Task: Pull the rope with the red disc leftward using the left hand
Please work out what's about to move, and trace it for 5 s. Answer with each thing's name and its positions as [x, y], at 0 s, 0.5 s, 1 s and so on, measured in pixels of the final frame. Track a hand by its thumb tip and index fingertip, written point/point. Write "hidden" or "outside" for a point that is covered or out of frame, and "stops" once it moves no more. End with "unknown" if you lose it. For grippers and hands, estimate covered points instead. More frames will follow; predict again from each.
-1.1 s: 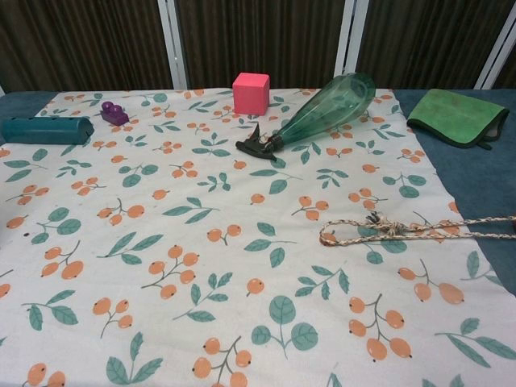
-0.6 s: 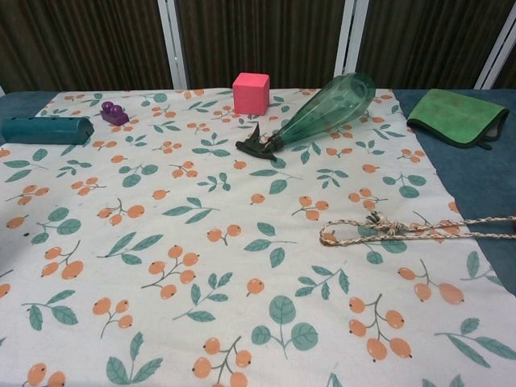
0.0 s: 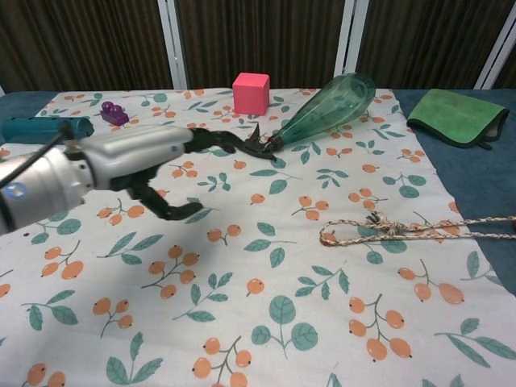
red disc with rope: [419, 229] [419, 229] [419, 229] [419, 229] [419, 229] [422, 229] [442, 222] [193, 202] [78, 208] [35, 207] [35, 205]
robot hand: [201, 206]/[234, 152] [289, 229]/[314, 174] [328, 237]/[345, 193] [330, 236]/[342, 213] [331, 235]/[337, 227] [339, 232]/[338, 235] [252, 186]/[252, 181] [11, 135]/[11, 129] outside outside outside

